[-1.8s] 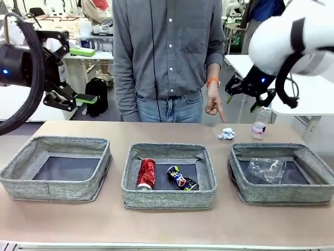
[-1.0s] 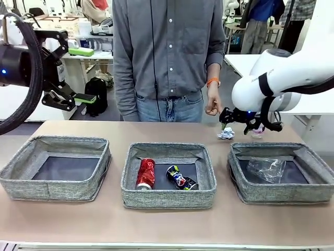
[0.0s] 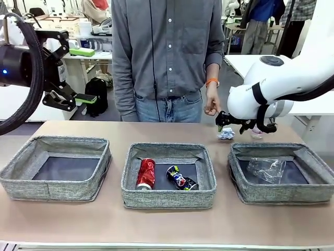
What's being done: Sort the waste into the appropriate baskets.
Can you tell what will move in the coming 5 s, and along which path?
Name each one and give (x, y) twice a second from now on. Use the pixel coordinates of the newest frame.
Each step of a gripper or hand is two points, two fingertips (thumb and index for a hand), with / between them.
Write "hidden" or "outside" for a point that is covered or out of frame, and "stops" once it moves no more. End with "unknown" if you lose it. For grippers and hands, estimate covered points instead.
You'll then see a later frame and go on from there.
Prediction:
crumpled white paper: (226, 134) (226, 134) (226, 134) (226, 135) (226, 135) (230, 126) (238, 101) (241, 83) (223, 80) (188, 69) (184, 58)
hand on the right: (206, 112)/(222, 122) (205, 112)/(221, 122) (205, 112)/(221, 122) (205, 112)/(220, 122) (205, 112)/(220, 122) (203, 111)/(213, 117) (197, 118)/(202, 123) (191, 126)/(196, 132) (189, 127)/(194, 132) (190, 127)/(194, 133) (193, 127)/(197, 133)
robot's right gripper: (240, 132)/(220, 129) (240, 131)/(221, 129) (236, 132)/(221, 131) (233, 133)/(223, 133) (229, 133)/(227, 133) (231, 127)/(230, 127) (245, 100)/(243, 100) (248, 76)/(246, 76) (244, 81)/(242, 81) (193, 70)/(190, 70) (190, 39)/(187, 39)

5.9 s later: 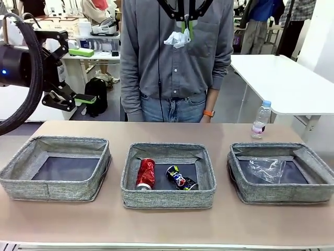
crumpled white paper: (177, 39) (178, 39) (177, 39) (177, 39) (177, 39) (171, 43) (131, 78) (78, 120) (68, 133) (63, 140) (69, 138)
hand on the left: outside outside (154, 113)/(153, 119) (128, 111)/(114, 119) (107, 110)/(82, 119) (107, 110)/(82, 120) (107, 110)/(82, 120) (106, 110)/(82, 119) (106, 110)/(82, 119) (106, 110)/(83, 120) (109, 112)/(89, 121)
robot's left gripper: (93, 54)/(95, 96) (93, 54)/(95, 96) (93, 54)/(95, 96) (93, 54)/(95, 96) (93, 54)/(95, 96) (93, 55)/(95, 97) (38, 94)/(30, 127) outside outside stops
robot's right gripper: (190, 39)/(187, 40) (190, 39)/(187, 40) (190, 39)/(187, 40) (190, 39)/(187, 40) (190, 39)/(187, 40) (190, 40)/(187, 40) (141, 75)/(139, 75) (92, 114)/(90, 114) (77, 128)/(75, 128) (71, 134)/(69, 134) (77, 132)/(67, 135)

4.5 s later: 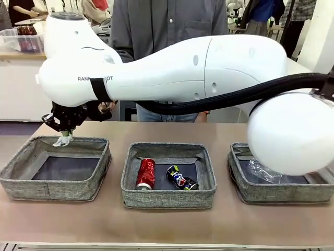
crumpled white paper: (63, 140) (69, 138) (74, 159) (76, 168) stops
hand on the left: (106, 110)/(83, 120) (109, 112)/(89, 121) (113, 111)/(102, 118) (127, 116)/(121, 122) outside outside outside outside outside outside outside
hand on the right: (194, 125)/(198, 131) (193, 125)/(197, 131) (191, 125)/(195, 131) (187, 125)/(190, 132) (183, 125)/(187, 132) (185, 125)/(188, 132) (188, 125)/(191, 132) (190, 125)/(194, 131) (192, 123)/(195, 129) (194, 122)/(197, 127) (213, 111)/(227, 117)
robot's left gripper: outside outside outside outside (23, 102)/(12, 140) (84, 87)/(78, 126) (79, 80)/(85, 121) (86, 82)/(90, 123) stops
robot's right gripper: (71, 134)/(69, 134) (77, 132)/(67, 135) (84, 129)/(61, 134) (92, 123)/(64, 127) (146, 116)/(118, 112) (202, 123)/(179, 105) (242, 116)/(237, 88) (235, 118)/(227, 90) (237, 117)/(229, 89) stops

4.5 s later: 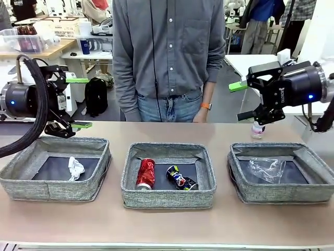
hand on the right: (194, 122)/(197, 127) (213, 111)/(227, 117) (229, 102)/(250, 108) (229, 101)/(251, 109) stops
robot's right gripper: (237, 118)/(230, 89) (237, 118)/(230, 89) (237, 118)/(230, 90) (259, 125)/(254, 122) (295, 127)/(303, 147) (303, 110)/(306, 129) (308, 111)/(308, 126) (301, 114)/(300, 128) (283, 109)/(285, 123) (283, 110)/(282, 120) (273, 113)/(270, 121)

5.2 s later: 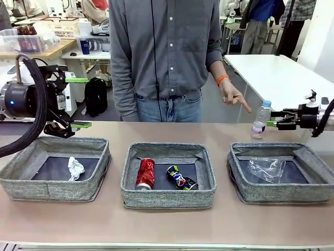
clear plastic bottle with blue cap: (261, 121) (261, 121) (260, 121) (263, 121) (269, 114) (276, 106) (288, 105) (299, 104) (287, 98) (223, 75) (188, 49)
hand on the right: (230, 102)/(250, 112) (229, 102)/(250, 112) (229, 102)/(249, 112) (228, 102)/(249, 112) (217, 105)/(230, 112) (204, 107)/(206, 112) (197, 116)/(200, 121) (190, 124)/(194, 129) (190, 125)/(194, 131) (194, 125)/(198, 132) (197, 126)/(200, 132)
robot's right gripper: (270, 114)/(267, 122) (263, 116)/(260, 123) (258, 117)/(257, 121) (260, 116)/(258, 120) (263, 111)/(262, 115) (270, 103)/(271, 107) (288, 96)/(288, 102) (292, 102)/(293, 107) (281, 98)/(278, 101) (221, 75)/(211, 75) (185, 50)/(172, 52)

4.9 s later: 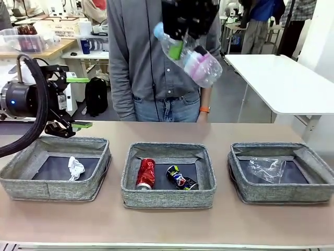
clear plastic bottle with blue cap: (189, 56) (184, 19) (184, 23) (179, 38) (178, 40) (178, 39) (178, 39) (178, 39) (178, 40) (203, 44) (258, 76)
hand on the right: (196, 125)/(200, 132) (199, 127)/(202, 133) (200, 127)/(204, 133) (201, 127)/(204, 133) (201, 127)/(204, 133) (200, 127)/(204, 133) (204, 124)/(208, 130) (269, 112)/(281, 114) (250, 114)/(266, 122) (238, 116)/(257, 127) (238, 116)/(257, 128)
robot's right gripper: (188, 57)/(176, 58) (185, 22)/(170, 21) (184, 27)/(169, 26) (178, 45)/(163, 43) (179, 41)/(164, 39) (179, 41)/(164, 39) (179, 41)/(164, 39) (179, 41)/(164, 39) (179, 41)/(164, 39) (180, 42)/(166, 40) (261, 71)/(251, 71)

